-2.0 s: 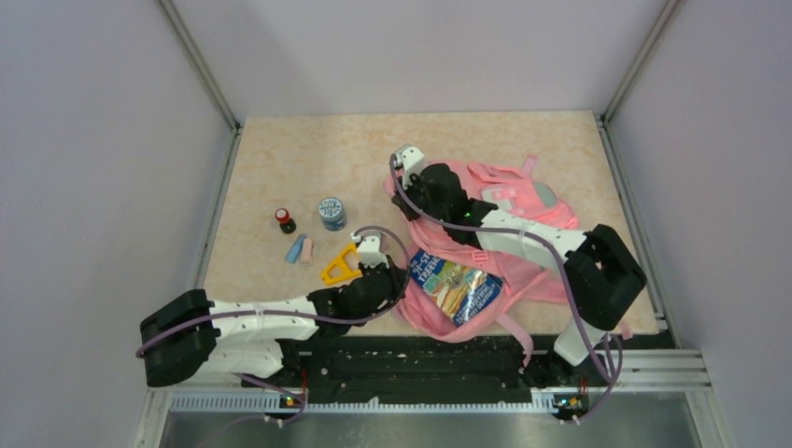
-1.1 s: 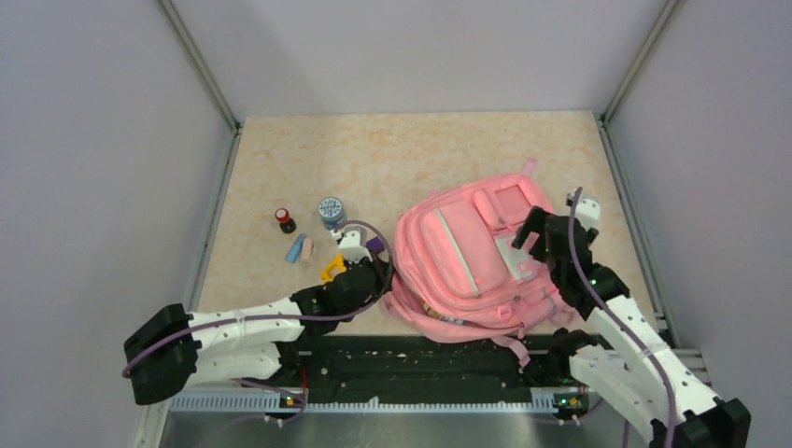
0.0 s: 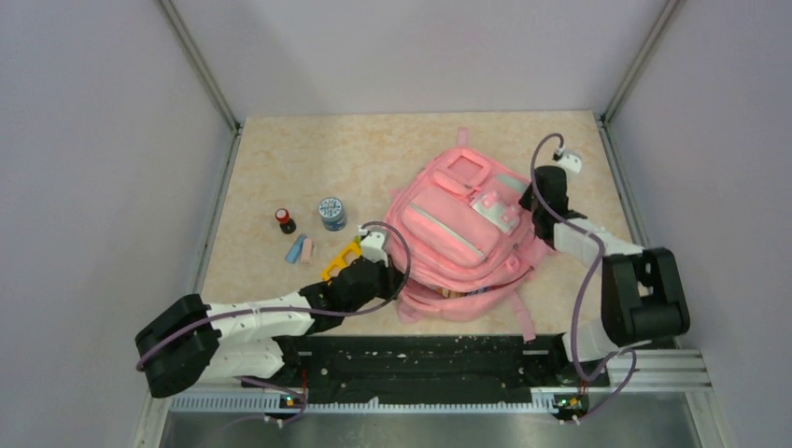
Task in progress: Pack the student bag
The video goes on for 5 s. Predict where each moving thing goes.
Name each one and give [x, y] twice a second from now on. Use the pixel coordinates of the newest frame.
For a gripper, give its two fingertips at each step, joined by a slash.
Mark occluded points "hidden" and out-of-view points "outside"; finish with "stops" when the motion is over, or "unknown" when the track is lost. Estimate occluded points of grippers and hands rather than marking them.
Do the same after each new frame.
pink backpack: [464, 234] [466, 224] [467, 225] [468, 225] [468, 225] [470, 226] [469, 221] stops
robot's left gripper: [406, 275]/[406, 275] [432, 278]/[449, 289] [402, 260]/[428, 268] [389, 253]/[415, 254] [400, 257]/[421, 258] [420, 262]/[436, 266] [455, 271]/[473, 282] [419, 254]/[445, 270] [383, 252]/[411, 259] [386, 253]/[412, 260] [395, 259]/[413, 264]
robot's right gripper: [527, 193]/[528, 193] [492, 164]/[521, 169] [510, 219]/[540, 229] [500, 244]/[524, 255] [492, 251]/[513, 260] [511, 253]/[513, 254] [533, 216]/[534, 217] [537, 206]/[571, 220] [522, 248]/[551, 265] [527, 246]/[529, 248] [532, 229]/[532, 230]

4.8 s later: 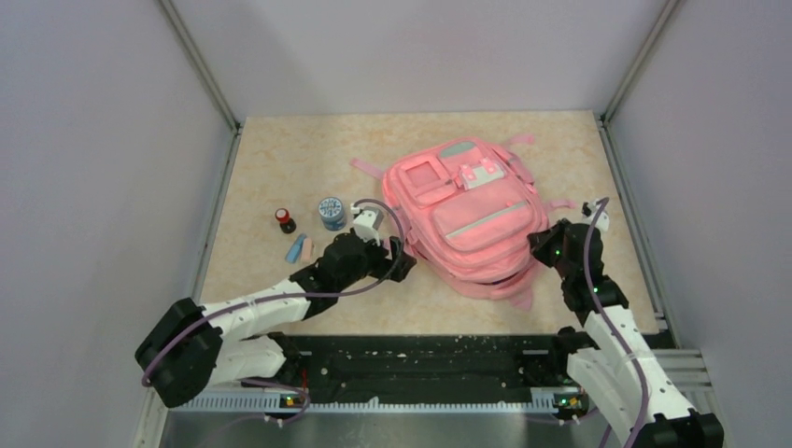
robot's left gripper: [389, 252]/[415, 260] [400, 260]/[412, 263] [408, 247]/[418, 249] [407, 247]/[413, 249] [404, 252]/[412, 254] [409, 245]/[418, 247] [413, 247]/[413, 247] [417, 265]/[418, 265] [463, 292]/[463, 292] [470, 294]/[481, 299] [427, 268]/[450, 271]
robot's right gripper: [531, 236]/[532, 236] [531, 230]/[532, 230] [531, 230]/[532, 231] [531, 231]/[532, 231] [531, 231]/[532, 232] [532, 230]/[532, 231] [532, 231]/[533, 231] [533, 235]/[534, 235] [534, 240]/[535, 241] [536, 237]/[538, 238] [524, 231]/[550, 245]

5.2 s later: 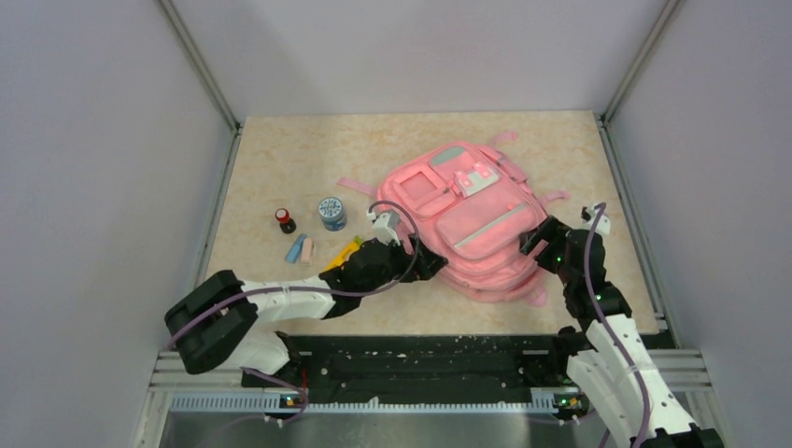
pink backpack: [464, 219] [466, 214] [467, 210] [468, 205] stops
robot's left gripper: [424, 262]/[447, 261] [437, 253]/[438, 253] [416, 220]/[427, 217] [419, 239]/[435, 237] [430, 255]/[439, 253] [437, 250]/[437, 250] [436, 249]/[436, 249] [437, 249]/[437, 249] [435, 247]/[435, 247] [423, 233]/[423, 233] [401, 195]/[401, 195]
robot's right gripper: [522, 235]/[548, 249] [518, 238]/[545, 251] [492, 247]/[521, 254] [468, 267]/[495, 271] [442, 278]/[462, 280] [439, 270]/[451, 273] [439, 266]/[450, 269] [446, 256]/[451, 258] [450, 258]/[451, 259] [449, 270]/[450, 270] [458, 277]/[459, 277]

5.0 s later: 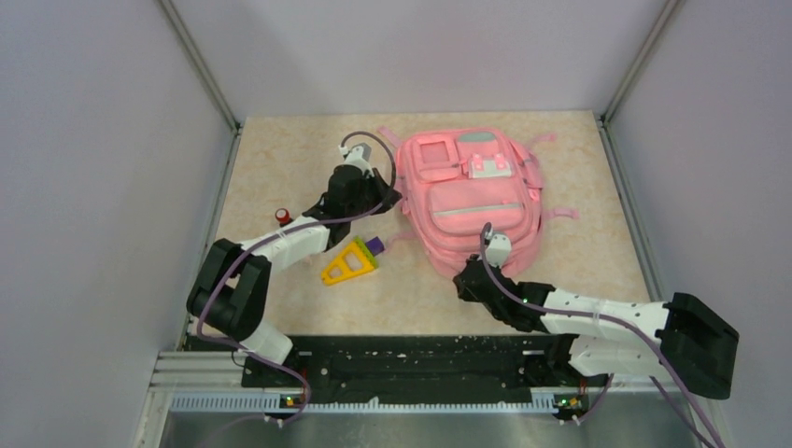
pink backpack: [470, 200] [470, 200] [470, 201] [469, 202] [464, 205] [467, 192] [467, 192] [467, 192] [464, 193] [455, 195] [446, 195]
robot's left gripper: [401, 196]/[401, 196] [412, 238]/[430, 235] [432, 258]/[449, 252] [445, 255]/[445, 255] [415, 245]/[415, 245] [402, 215]/[402, 215] [388, 223]/[410, 222] [408, 259]/[428, 253] [428, 258]/[429, 257] [404, 250]/[405, 250] [392, 252]/[392, 252]
robot's right gripper: [457, 278]/[458, 278] [457, 280]/[458, 280] [457, 278]/[458, 278] [460, 276]/[461, 276] [464, 275]/[465, 276] [467, 258]/[468, 259] [469, 259]/[470, 260] [468, 260]/[470, 260] [474, 261]/[475, 261] [492, 252]/[493, 253] [492, 239]/[493, 240]

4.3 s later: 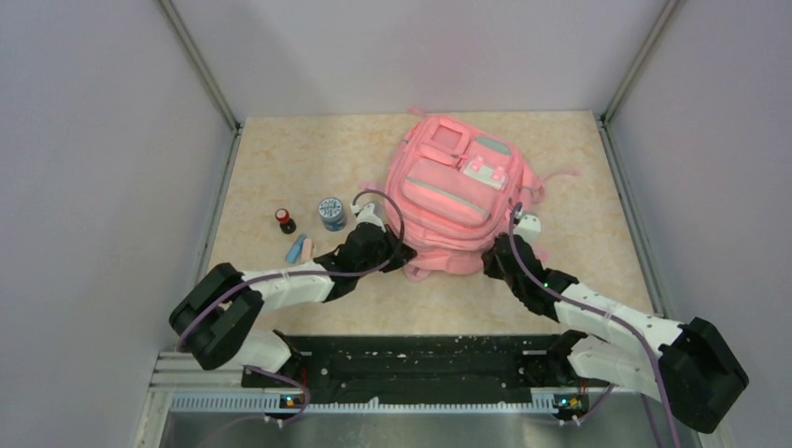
pink backpack: [458, 194] [449, 195] [440, 196] [431, 197] [429, 198] stops
robot's left gripper: [413, 252]/[413, 251] [394, 252]/[395, 252] [390, 252]/[390, 252] [380, 258]/[380, 258] [365, 255]/[387, 256] [352, 227]/[378, 225] [337, 226]/[361, 221] [352, 244]/[366, 240] [361, 244]/[364, 243] stops
robot's right gripper: [487, 254]/[488, 255] [493, 244]/[494, 245] [494, 230]/[495, 231] [525, 205]/[526, 205] [508, 201]/[529, 205] [471, 213]/[490, 209] [467, 210]/[486, 202] [466, 212]/[476, 206] [471, 210]/[475, 208] [474, 211]/[475, 211] [477, 209]/[478, 208]

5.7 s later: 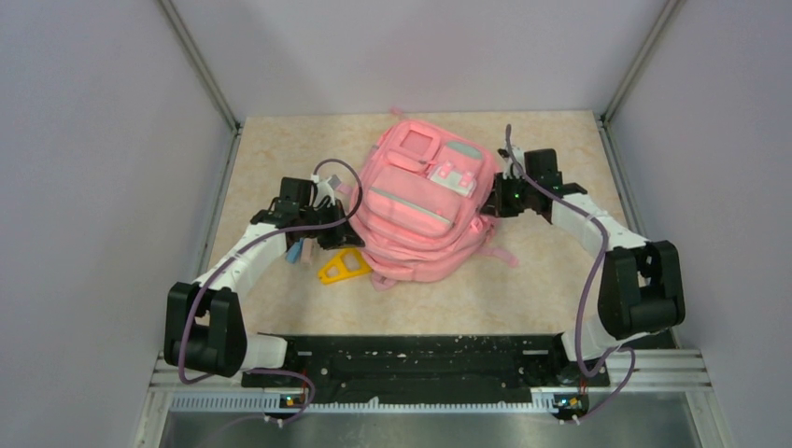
robot's left gripper: [364, 244]/[364, 244] [364, 243]/[364, 243] [363, 242]/[363, 242] [365, 244]/[365, 244] [366, 244]/[366, 244] [370, 247]/[370, 247] [366, 249]/[371, 248] [336, 231]/[363, 230] [318, 222]/[348, 222] stops
robot's right gripper: [480, 212]/[481, 212] [461, 238]/[461, 238] [445, 250]/[445, 250] [432, 260]/[433, 260] [412, 258]/[412, 258] [383, 240]/[384, 240] [373, 234]/[392, 228] [409, 240]/[436, 215] [431, 260]/[450, 239] [429, 257]/[446, 240] [433, 250]/[437, 246]

